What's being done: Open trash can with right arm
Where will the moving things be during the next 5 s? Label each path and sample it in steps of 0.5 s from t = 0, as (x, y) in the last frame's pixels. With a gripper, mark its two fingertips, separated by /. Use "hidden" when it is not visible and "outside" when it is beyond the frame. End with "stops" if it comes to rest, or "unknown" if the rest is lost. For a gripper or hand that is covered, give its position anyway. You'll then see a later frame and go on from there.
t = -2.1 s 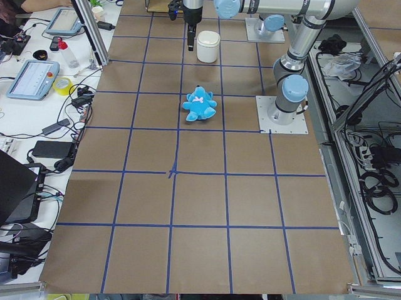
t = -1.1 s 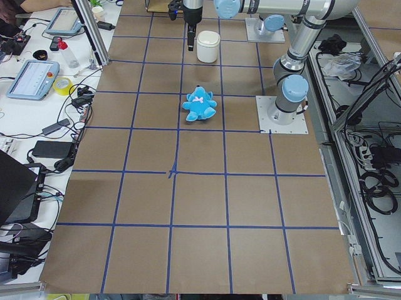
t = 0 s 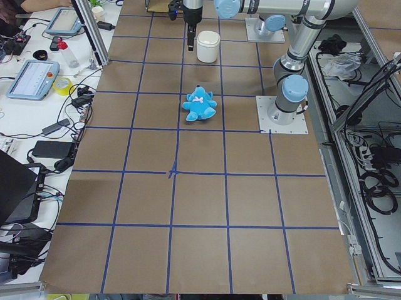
right black gripper: outside outside (204, 16)/(204, 15) (203, 23)/(203, 21) (203, 30)/(203, 29) (205, 32)/(205, 31) (207, 33)/(207, 32) (208, 35)/(208, 33) (209, 36)/(209, 34) (209, 34)/(209, 33) (209, 28)/(209, 27)

